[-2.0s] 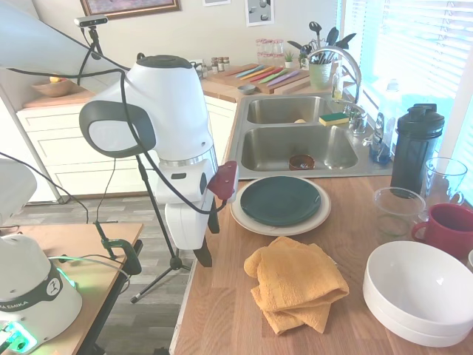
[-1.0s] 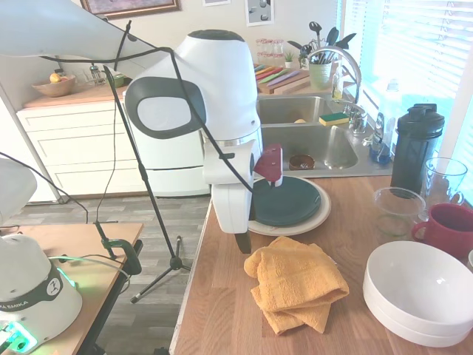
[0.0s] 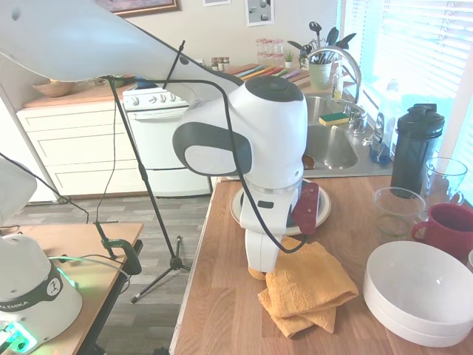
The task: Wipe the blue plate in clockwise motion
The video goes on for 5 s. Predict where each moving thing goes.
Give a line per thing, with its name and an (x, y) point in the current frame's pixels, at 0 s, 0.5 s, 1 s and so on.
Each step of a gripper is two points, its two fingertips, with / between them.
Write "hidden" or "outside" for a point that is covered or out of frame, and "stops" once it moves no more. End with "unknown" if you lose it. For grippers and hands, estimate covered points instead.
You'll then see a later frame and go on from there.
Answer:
orange towel: (303, 284) (306, 285) (307, 285) (309, 282) (303, 263) (290, 228) (279, 204) (269, 180) (273, 195) (263, 194) (266, 190)
gripper: (267, 271)/(275, 237) (271, 271)/(278, 238) (273, 269)/(279, 241) (277, 260)/(280, 246) (280, 241)/(280, 240) (274, 189)/(274, 189) (261, 156)/(261, 156) (254, 162)/(254, 162) (256, 189)/(256, 189) (242, 188)/(242, 188) (246, 181)/(246, 181)

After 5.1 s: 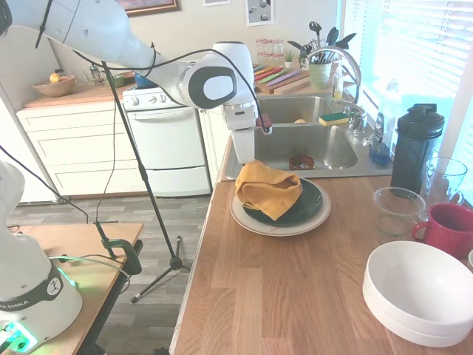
orange towel: (268, 189) (291, 189) (309, 198) (284, 201) (266, 196) (267, 190) (286, 190) (302, 195) (295, 198) (281, 197) (288, 221)
gripper: (250, 179)/(250, 179) (276, 176)/(276, 176) (290, 192)/(290, 192) (262, 200)/(262, 200) (243, 191)/(243, 191) (248, 181)/(248, 181) (274, 179)/(274, 179) (289, 189)/(289, 189) (269, 196)/(269, 196) (260, 175)/(260, 175) (265, 187)/(265, 187)

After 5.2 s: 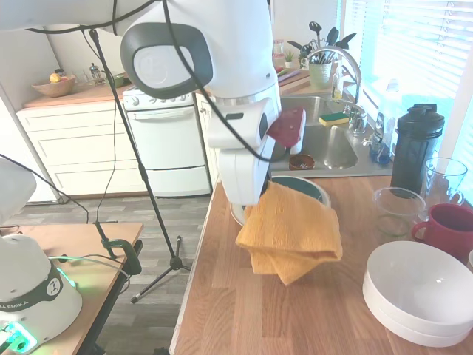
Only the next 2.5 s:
orange towel: (291, 231) (290, 297) (275, 277) (275, 280) (275, 284) (275, 285)
gripper: (266, 206)/(266, 206) (267, 263)/(267, 263) (256, 241)/(257, 241) (253, 251)/(253, 251) (252, 256)/(254, 251) (244, 251)/(249, 235)

